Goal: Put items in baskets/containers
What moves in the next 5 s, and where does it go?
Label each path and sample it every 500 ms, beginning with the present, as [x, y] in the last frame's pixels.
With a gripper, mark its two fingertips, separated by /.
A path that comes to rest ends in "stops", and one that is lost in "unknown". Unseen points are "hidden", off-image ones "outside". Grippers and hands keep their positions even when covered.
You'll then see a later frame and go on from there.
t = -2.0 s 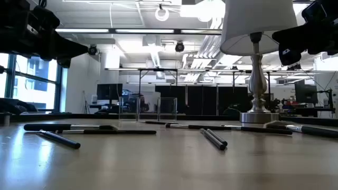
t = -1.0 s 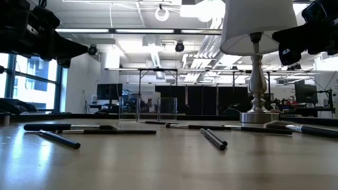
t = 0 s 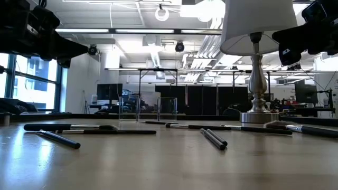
robot's left gripper: [87, 52]/[87, 52] [87, 52]/[87, 52] [87, 52]/[87, 52] [88, 52]/[88, 52] [105, 30]/[105, 30] [116, 45]/[116, 45] [108, 62]/[108, 62] [96, 86]/[94, 86] [103, 95]/[99, 95] [102, 108]/[96, 109] [97, 129]/[91, 130]

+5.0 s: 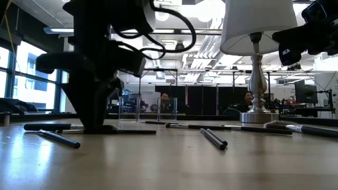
thick black makeup brush: [71, 127] [71, 127] [78, 127] [104, 116] [147, 90] [191, 64] [167, 66] [144, 69] [130, 79] [133, 98] [132, 104]
robot's left gripper: [97, 129]/[91, 130] [102, 131]/[96, 133] [108, 131]/[106, 132] [127, 117]/[126, 118] [187, 58]/[188, 57] [203, 55]/[203, 55] [180, 60]/[181, 60] [141, 51]/[141, 51] [132, 69]/[132, 69] [132, 80]/[133, 78] [140, 64]/[141, 63]

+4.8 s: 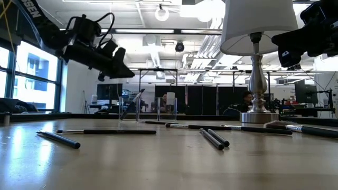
robot's left gripper: [134, 75]/[135, 74] [151, 48]/[152, 46] [162, 42]/[163, 40] [160, 27]/[162, 25] [160, 31]/[163, 27] [151, 57]/[151, 57] [157, 87]/[157, 87] [163, 114]/[163, 114] [173, 124]/[173, 124] [174, 113]/[174, 113] [172, 113]/[172, 113]
robot's right gripper: [274, 38]/[273, 39] [274, 39]/[273, 39] [274, 38]/[273, 39] [274, 38]/[273, 39] [272, 39]/[272, 39] [264, 51]/[264, 51] [255, 61]/[255, 61] [248, 80]/[248, 80] stops

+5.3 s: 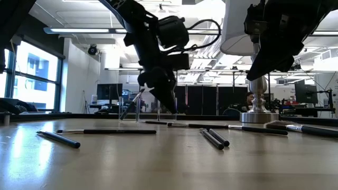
slim black makeup brush: [198, 126] [191, 126] [185, 127] [183, 127] [184, 127] [181, 127] [182, 127] [183, 127] [183, 127] [195, 127] [191, 126]
robot's left gripper: [174, 114]/[174, 114] [170, 118]/[170, 118] [168, 131]/[168, 131] [167, 119]/[167, 119] [164, 105]/[164, 105] [176, 93]/[176, 93] [188, 87]/[194, 84] [167, 114]/[174, 114] [161, 136]/[167, 138] [162, 140]/[162, 141] [165, 131]/[165, 131]
robot's right gripper: [249, 79]/[249, 79] [248, 79]/[248, 79] [248, 79]/[248, 79] [246, 79]/[246, 79] [256, 95]/[256, 95] [244, 100]/[243, 100] [252, 99]/[252, 99] [255, 99]/[255, 99] [251, 98]/[251, 98] [232, 96]/[231, 96] [228, 95]/[226, 94]

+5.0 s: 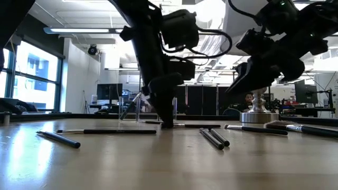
robot's left gripper: [165, 131]/[165, 131] [169, 126]/[169, 126] [171, 123]/[171, 123] [176, 117]/[176, 117] [180, 109]/[180, 109] [174, 113]/[174, 112] [177, 112]/[177, 112] [175, 113]/[180, 111] [172, 126]/[177, 126] [170, 133]/[170, 133] [169, 131]/[169, 131]
robot's right gripper: [228, 95]/[226, 94] [211, 113]/[208, 108] [203, 119]/[200, 113] [202, 119]/[199, 113] [204, 121]/[201, 115] stops

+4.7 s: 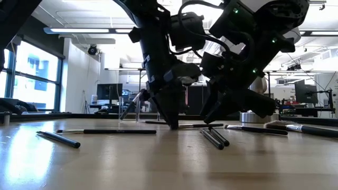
slim black makeup brush: [196, 126] [195, 122] [196, 122] [198, 124] [201, 116] [203, 106] [199, 66] [183, 45] [165, 59] [163, 71] [163, 81]
robot's left gripper: [168, 134]/[169, 134] [170, 130]/[170, 130] [172, 129]/[172, 129] [175, 128]/[175, 128] [175, 124]/[179, 121] [153, 94]/[154, 94] [125, 67]/[127, 65] [117, 53]/[119, 49] [111, 58]/[113, 56] [109, 61]/[111, 59] [108, 62]/[111, 60]
robot's right gripper: [205, 122]/[201, 116] [205, 122]/[201, 117] [212, 128]/[206, 121] [212, 127]/[211, 126] [213, 127]/[212, 126] [218, 113]/[217, 112] [215, 78]/[216, 79] [192, 43]/[192, 45] [160, 60]/[161, 61] [160, 76]/[160, 77] [163, 88]/[164, 89]

